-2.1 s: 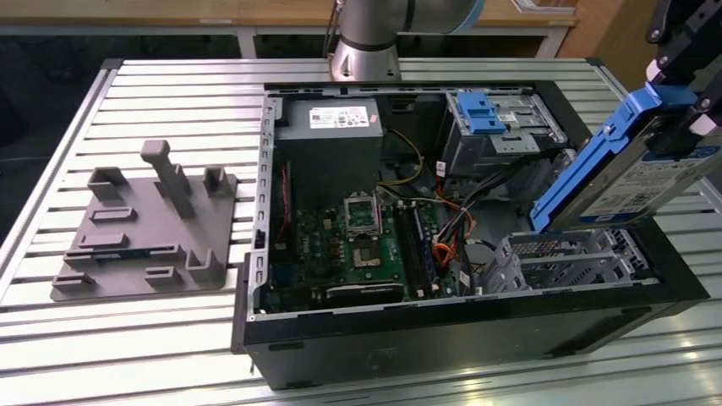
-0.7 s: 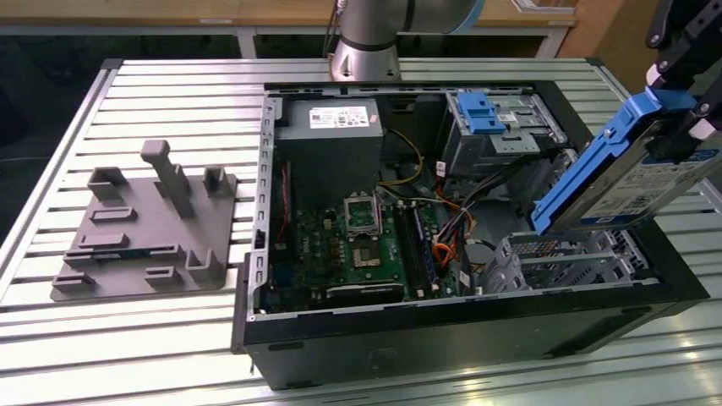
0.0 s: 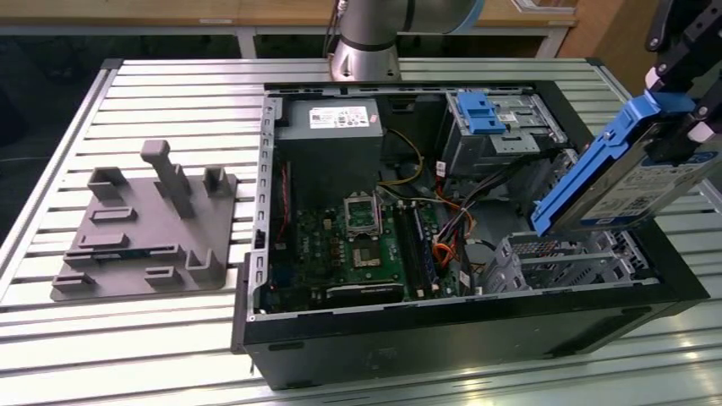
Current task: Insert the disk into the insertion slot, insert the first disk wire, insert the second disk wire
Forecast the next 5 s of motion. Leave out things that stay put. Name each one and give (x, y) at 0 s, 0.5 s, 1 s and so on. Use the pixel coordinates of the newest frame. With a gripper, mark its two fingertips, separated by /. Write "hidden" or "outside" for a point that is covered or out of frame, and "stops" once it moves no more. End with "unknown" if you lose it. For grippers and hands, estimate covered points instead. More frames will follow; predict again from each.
hard disk in blue caddy: (639, 168) (640, 170) (640, 172) (637, 174) (636, 175) (634, 177) (633, 179) (632, 180) (630, 182) stops
gripper: (638, 124)/(659, 152) (640, 126)/(661, 153) (639, 128)/(660, 155) (637, 131)/(657, 158) (634, 134)/(655, 161) (633, 136)/(653, 163) (632, 138)/(651, 165) (630, 140)/(650, 167) (629, 142)/(648, 168) stops

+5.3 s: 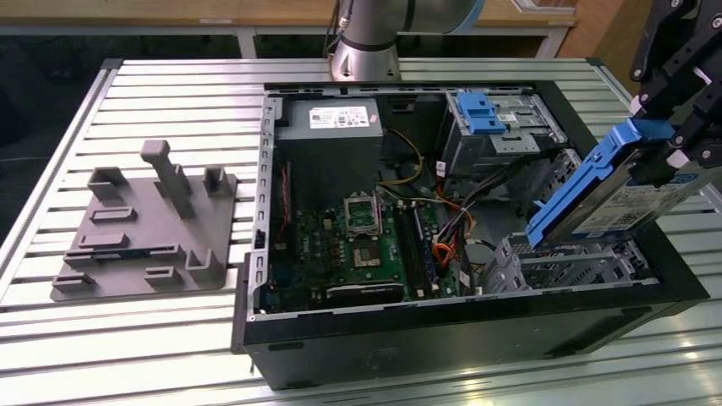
hard disk in blue caddy: (626, 186) (625, 188) (624, 190) (623, 191) (619, 189) (617, 188) (614, 187) (612, 189) (610, 190) stops
gripper: (625, 147)/(643, 174) (623, 149)/(641, 176) (621, 151)/(639, 178) (619, 153)/(637, 179) (615, 151)/(633, 178) (612, 151)/(629, 177) (610, 151)/(626, 177) (608, 153)/(624, 179) (606, 155)/(622, 180) stops

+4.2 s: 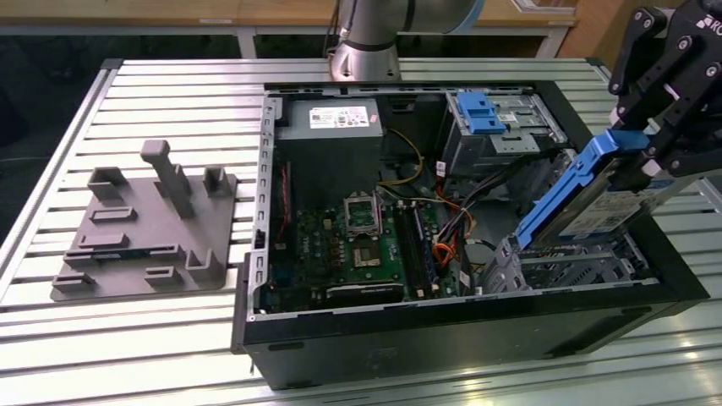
hard disk in blue caddy: (609, 191) (608, 192) (607, 193) (606, 194) (605, 195) (604, 197) (602, 199) (601, 202) (599, 204) (597, 206) (595, 209)
gripper: (605, 155)/(622, 181) (604, 157)/(620, 182) (602, 158)/(619, 184) (601, 160)/(618, 185) (600, 161)/(616, 187) (599, 163)/(615, 188) (597, 165)/(612, 191) (595, 168)/(611, 193) (594, 170)/(609, 195) (592, 172)/(607, 197) (590, 175)/(605, 200)

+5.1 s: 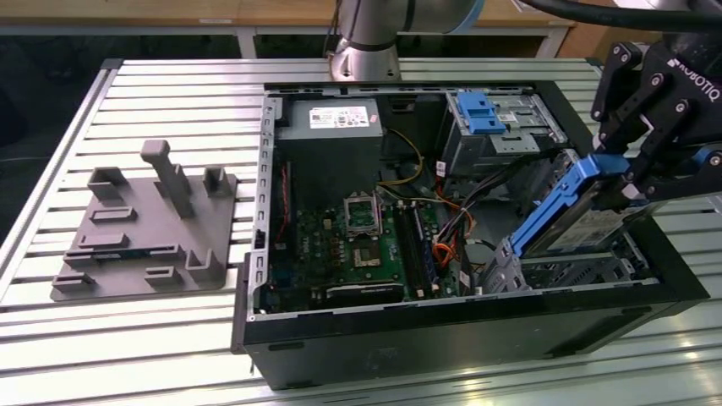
hard disk in blue caddy: (594, 210) (592, 213) (588, 218) (562, 248) (543, 271) stops
gripper: (589, 175)/(604, 200) (586, 179)/(601, 204) (582, 184)/(597, 209) (580, 185)/(596, 213) (577, 177)/(602, 219) stops

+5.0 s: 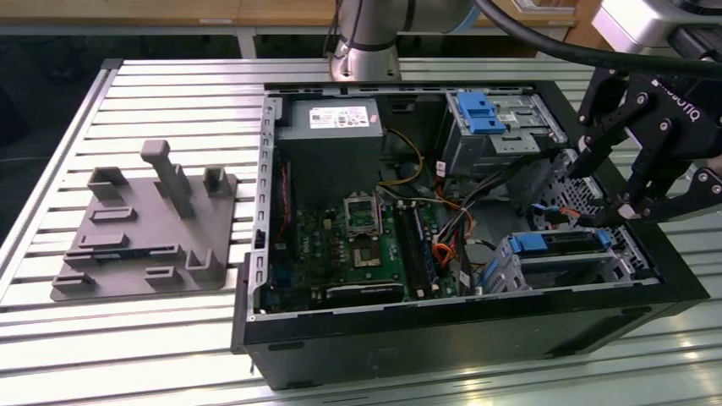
gripper: (576, 177)/(602, 219) (576, 177)/(601, 218) (573, 173)/(599, 213) (576, 175)/(604, 213) (581, 177)/(610, 215) (583, 179)/(607, 217) (593, 181)/(619, 218) (605, 184)/(633, 221) (614, 186)/(643, 223) (620, 186)/(649, 222) (614, 182)/(641, 217)

